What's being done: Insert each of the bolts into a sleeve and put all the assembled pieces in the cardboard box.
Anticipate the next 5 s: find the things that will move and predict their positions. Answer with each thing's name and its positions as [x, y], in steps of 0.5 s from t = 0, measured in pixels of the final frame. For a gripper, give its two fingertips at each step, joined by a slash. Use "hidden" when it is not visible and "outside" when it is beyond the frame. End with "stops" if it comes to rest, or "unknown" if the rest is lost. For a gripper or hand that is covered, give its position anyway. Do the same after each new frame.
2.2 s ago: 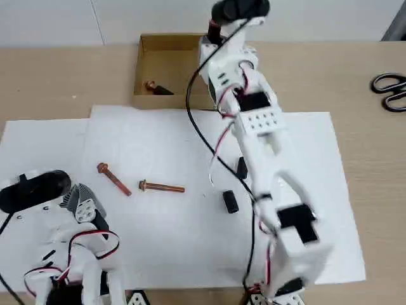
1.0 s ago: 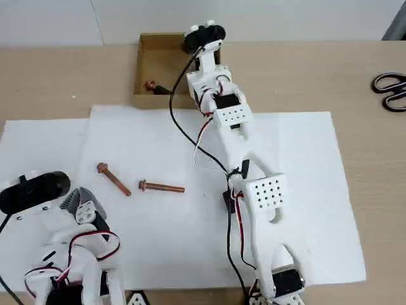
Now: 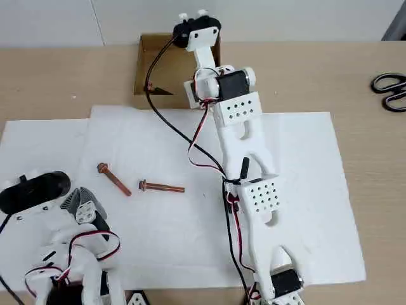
black sleeve: [243, 168] hidden hidden hidden hidden [243, 168] [243, 169] [241, 170] [241, 171] [247, 165] [274, 162]
left gripper: [76, 188]/[81, 187] [76, 187]/[81, 186] [76, 187]/[81, 185] [75, 186]/[81, 185] [75, 186]/[81, 185] [75, 186]/[81, 184] [75, 186]/[81, 185] [75, 186]/[81, 185] [75, 186]/[81, 185] [73, 182]/[78, 181] [75, 157]/[81, 155]
right gripper: [195, 87]/[214, 83] [202, 113]/[221, 108] [208, 139]/[227, 133] [214, 159]/[233, 153] [220, 158]/[240, 153] [225, 159]/[246, 155] [229, 168]/[250, 165] [232, 174]/[250, 171] [233, 174]/[248, 171] [239, 168]/[254, 165] [267, 162]/[281, 163]

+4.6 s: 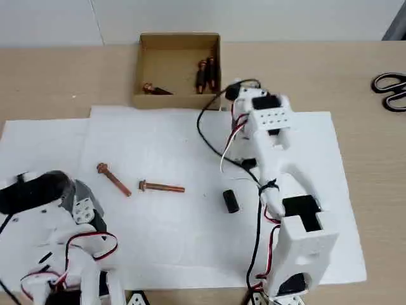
copper bolt: [114, 179] [114, 179] [114, 179] [114, 179] [114, 179] [114, 179] [117, 177] [115, 177] [111, 168] [106, 152] [105, 144]
black sleeve: [249, 163] [280, 161] [292, 162] [294, 160] [294, 160] [294, 160] [294, 160] [294, 160] hidden hidden hidden
left gripper: [71, 180]/[77, 179] [75, 151]/[82, 149] [88, 144]/[93, 140] [102, 172]/[108, 167] [106, 173]/[118, 165] [108, 178]/[121, 171] [103, 177]/[115, 170] [104, 177]/[112, 170] [103, 165]/[109, 160] [98, 148]/[104, 143] [96, 136]/[103, 132]
right gripper: [242, 165]/[256, 162] [273, 161]/[287, 163] [285, 161]/[299, 163] [287, 159]/[301, 162] [287, 159]/[301, 162] [287, 159]/[301, 162] [287, 159]/[301, 162] [287, 159]/[301, 162] [288, 154]/[302, 157] [291, 147]/[305, 150] [287, 148]/[301, 150]

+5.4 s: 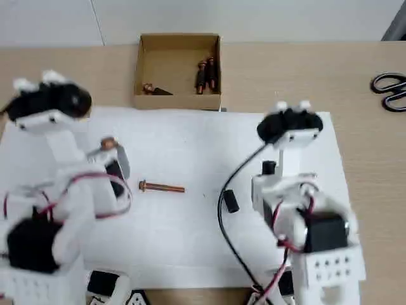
copper bolt: [115, 159] [118, 186] [122, 168] [153, 162] [164, 167] [172, 173] [174, 176] [171, 174] [180, 181] [187, 195] [187, 201]
black sleeve: [269, 170] [253, 185] [213, 184] [197, 184] [190, 191] [186, 194] [186, 194] [186, 194] [187, 195] [187, 196] [186, 199]
left gripper: [105, 147]/[115, 144] [107, 174]/[118, 172] [107, 152]/[118, 150] [136, 151]/[148, 147] [147, 154]/[159, 151] [155, 159]/[168, 156] [158, 160]/[171, 158] [155, 158]/[168, 156] [164, 165]/[176, 163] [172, 180]/[184, 179] [171, 186]/[185, 187]
right gripper: [262, 175]/[276, 174] [244, 184]/[259, 181] [205, 189]/[219, 182] [188, 190]/[203, 182] [181, 195]/[196, 186] [177, 198]/[193, 188] [177, 198]/[193, 189] [177, 198]/[193, 189] [179, 198]/[194, 188] [179, 199]/[194, 190] [178, 202]/[192, 193]

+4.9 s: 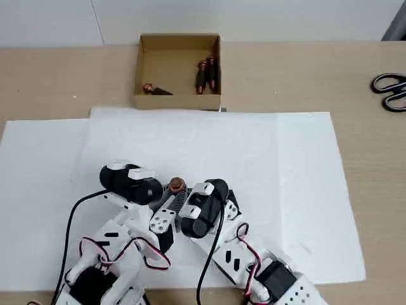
copper bolt: [187, 201] [188, 201] [189, 204] [206, 189] [224, 174] [240, 159] [219, 115] [200, 75] [190, 61] [192, 76] hidden
black sleeve: [186, 199] [185, 198] [187, 200] [205, 185] [222, 170] [239, 155] [218, 113] [200, 74] [189, 60] [192, 76] hidden
left gripper: [171, 186]/[184, 186] [170, 187]/[190, 189] [159, 186]/[193, 188] [133, 179]/[157, 181] [108, 172]/[121, 174] [94, 170]/[100, 172] [95, 171]/[101, 174] [97, 173]/[103, 175] [100, 177]/[106, 178] [103, 179]/[109, 181] [103, 179]/[109, 181]
right gripper: [178, 203]/[192, 193] [178, 201]/[192, 193] [179, 203]/[193, 194] [195, 186]/[212, 179] [212, 170]/[230, 164] [228, 154]/[247, 151] [210, 114]/[226, 110] [193, 77]/[207, 74] [183, 64]/[197, 60] [186, 76]/[205, 70] [185, 85]/[205, 79]

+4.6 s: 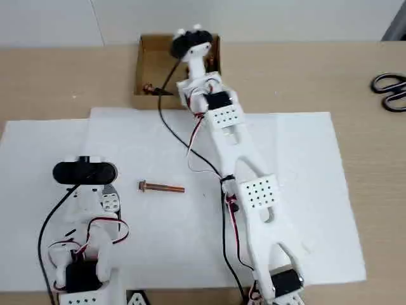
black sleeve: [231, 201] [231, 201] [231, 201] [231, 201] [231, 201] [231, 201] [231, 201] [232, 202] [232, 203] [232, 203] [231, 186]
left gripper: [103, 180]/[109, 182] [103, 179]/[109, 180] [102, 177]/[108, 179] [100, 176]/[107, 178] [99, 175]/[105, 177] [97, 174]/[103, 176] stops
right gripper: [187, 79]/[206, 72] [185, 86]/[205, 81] [184, 94]/[203, 89] [197, 129]/[216, 123] [210, 165]/[228, 157] [223, 200]/[241, 191] [224, 203]/[242, 196] [222, 207]/[241, 199] [223, 207]/[239, 201] [224, 207]/[239, 201] [223, 189]/[238, 183]

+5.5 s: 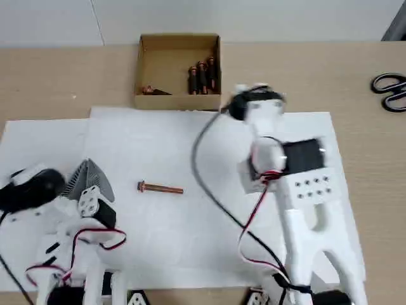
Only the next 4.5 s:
left gripper: [85, 160]/[90, 159] [74, 129]/[80, 127] [77, 124]/[83, 122] [104, 157]/[109, 155] [130, 170]/[135, 169] [144, 182]/[150, 181] [149, 190]/[163, 185] [150, 194]/[169, 186] [149, 201]/[165, 193] [151, 198]/[159, 193]
right gripper: [253, 184]/[267, 182] [275, 191]/[289, 192] [289, 196]/[303, 198] [290, 197]/[304, 199] [295, 203]/[309, 207] stops

